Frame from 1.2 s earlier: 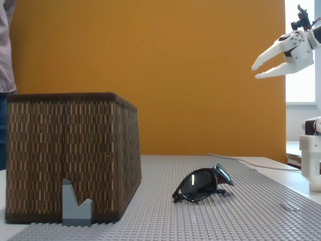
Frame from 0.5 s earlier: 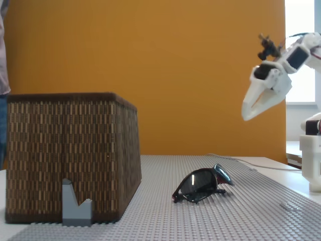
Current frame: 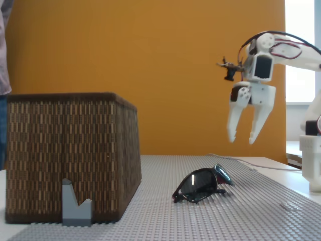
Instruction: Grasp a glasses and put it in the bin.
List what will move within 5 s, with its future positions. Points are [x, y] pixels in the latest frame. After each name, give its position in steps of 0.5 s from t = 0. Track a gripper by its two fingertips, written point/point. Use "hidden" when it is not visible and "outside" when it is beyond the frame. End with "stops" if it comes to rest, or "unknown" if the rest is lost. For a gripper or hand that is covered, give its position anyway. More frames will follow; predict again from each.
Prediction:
black sunglasses: [203, 184] [203, 184] [202, 182] [199, 179] [188, 177] [188, 177] [189, 176] [190, 171] [176, 153] [162, 114] [150, 88]
gripper: [249, 144]/[235, 142] [239, 151]/[213, 146] [226, 168]/[200, 163] [216, 179]/[196, 175] [211, 177]/[211, 177] [198, 172]/[172, 164] [189, 164]/[164, 154] [196, 175]/[194, 175] [171, 143]/[171, 143] [154, 88]/[154, 88] [129, 60]/[129, 60]

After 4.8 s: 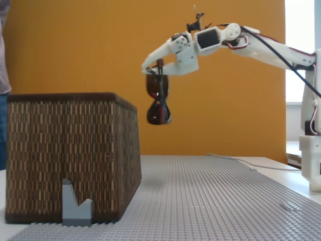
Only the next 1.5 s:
black sunglasses: [159, 95] [137, 76] [123, 72] [109, 100]
gripper: [141, 68]/[141, 68] [116, 41]/[116, 41] [104, 31]/[104, 31] [108, 97]/[99, 77]

